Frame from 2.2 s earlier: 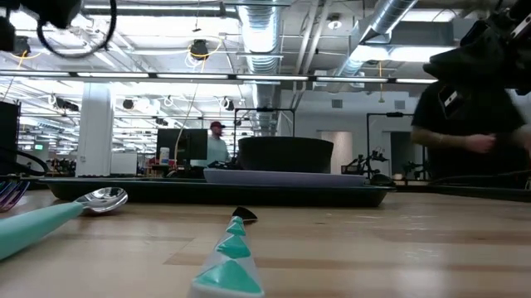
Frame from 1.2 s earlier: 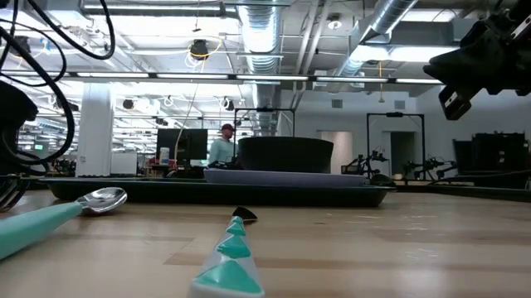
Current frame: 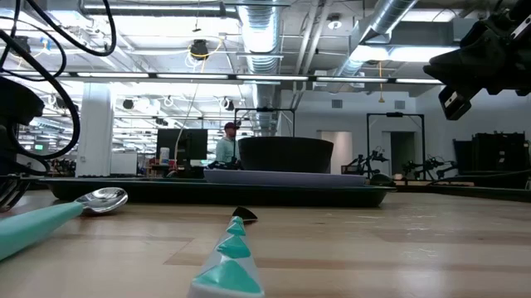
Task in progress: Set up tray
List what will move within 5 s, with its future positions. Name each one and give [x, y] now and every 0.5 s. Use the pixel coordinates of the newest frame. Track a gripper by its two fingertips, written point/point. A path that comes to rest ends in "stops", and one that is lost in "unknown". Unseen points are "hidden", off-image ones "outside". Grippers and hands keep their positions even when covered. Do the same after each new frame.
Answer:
black cloth napkin with white tag: hidden hidden hidden hidden hidden hidden hidden hidden [21, 155] [56, 159] [81, 166]
iridescent purple fork: [7, 199] [7, 199] [7, 199] [7, 199] [7, 199] [7, 199] [7, 199] [7, 199] [7, 199] [19, 201] [26, 201]
robot's left gripper: outside outside outside outside outside outside outside outside [7, 126]/[7, 126] [85, 130]/[85, 130] [137, 140]/[137, 140]

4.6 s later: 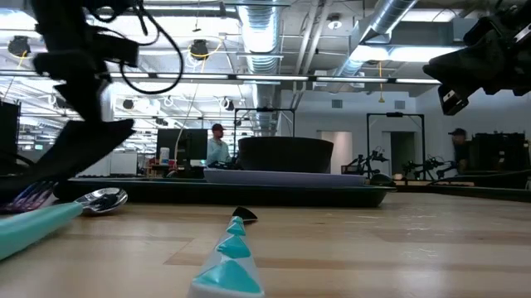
black cloth napkin with white tag: [65, 160] [85, 168] [103, 173] [140, 177] [162, 177] stops
robot's left gripper: [100, 131]/[100, 131] [142, 149]/[142, 149] [165, 176]/[165, 176] [172, 173]/[172, 174] [175, 171]/[175, 171] [175, 169]/[177, 170] [193, 102]/[198, 99] [140, 35]/[151, 24] outside/[8, 66] outside outside/[13, 182]

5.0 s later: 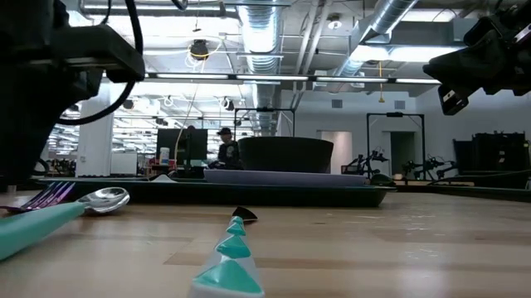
iridescent purple fork: [32, 201] [32, 201] [32, 201] [32, 201] [32, 201] [35, 202] [40, 203] [43, 199] [63, 175] [96, 142] [129, 110]
robot's left gripper: outside/[13, 182] outside/[12, 183] outside outside outside outside outside outside [20, 172]/[20, 172] [78, 76]/[78, 76] [132, 95]/[132, 95]
robot's right gripper: [429, 66]/[424, 70] [429, 66]/[424, 70] [440, 79]/[434, 84] [469, 101]/[461, 106] [468, 100]/[460, 104] stops

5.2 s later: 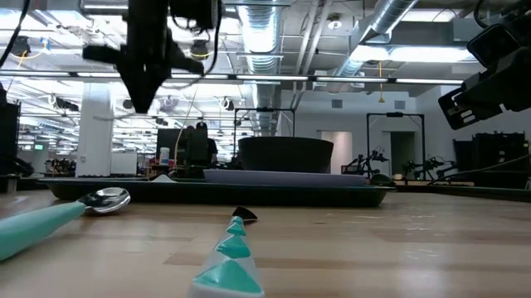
iridescent purple fork: [135, 116] [129, 161] [141, 166] [140, 173] [139, 180] [139, 180] hidden hidden hidden hidden hidden
robot's left gripper: [140, 113]/[140, 113] [132, 160]/[132, 160] [141, 165]/[141, 165] [137, 177]/[137, 177] [136, 179]/[137, 180] [135, 179]/[138, 180] [146, 171]/[149, 172] [192, 73]/[195, 72] [152, 87]/[156, 85] [136, 111]/[140, 108] [114, 79]/[119, 75]

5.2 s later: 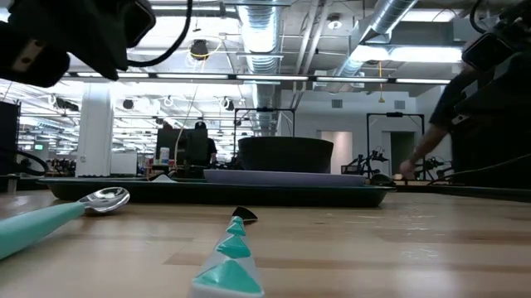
spoon with teal handle: [58, 217] [58, 217] [58, 217] [58, 217] [56, 215] [56, 212] [50, 104] [74, 101] [107, 129] [139, 158] [147, 173]
robot's left gripper: [121, 73]/[126, 69] [133, 88]/[154, 51] [91, 105]/[135, 70] [39, 189]/[110, 173] [6, 232]/[89, 229] [29, 227]/[48, 227] [59, 132]/[69, 132] [140, 59]/[144, 59] [141, 140]/[145, 139] [153, 162]/[156, 161] [154, 173]/[157, 172]

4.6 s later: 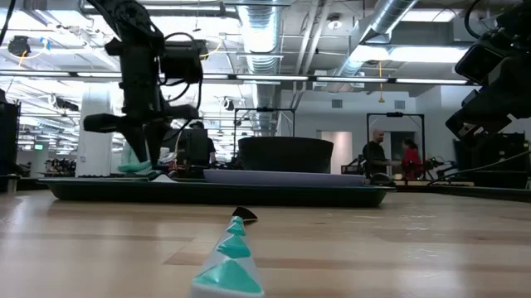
spoon with teal handle: [146, 164] [147, 176] [152, 180] stops
knife with teal and white handle: [232, 252] [232, 252] [232, 252] [232, 252] [232, 252] [232, 252] [232, 252] [232, 252] [235, 253] [250, 256] [195, 255]
robot's left gripper: [149, 165]/[152, 165] [151, 177]/[154, 176] [144, 188]/[155, 187] [155, 171]/[168, 170] [176, 109]/[189, 106] [234, 29]/[255, 14] [266, 87]/[300, 70] [220, 158]/[257, 147] [227, 181]/[260, 173] [212, 233]/[248, 226] [214, 232]/[237, 228]

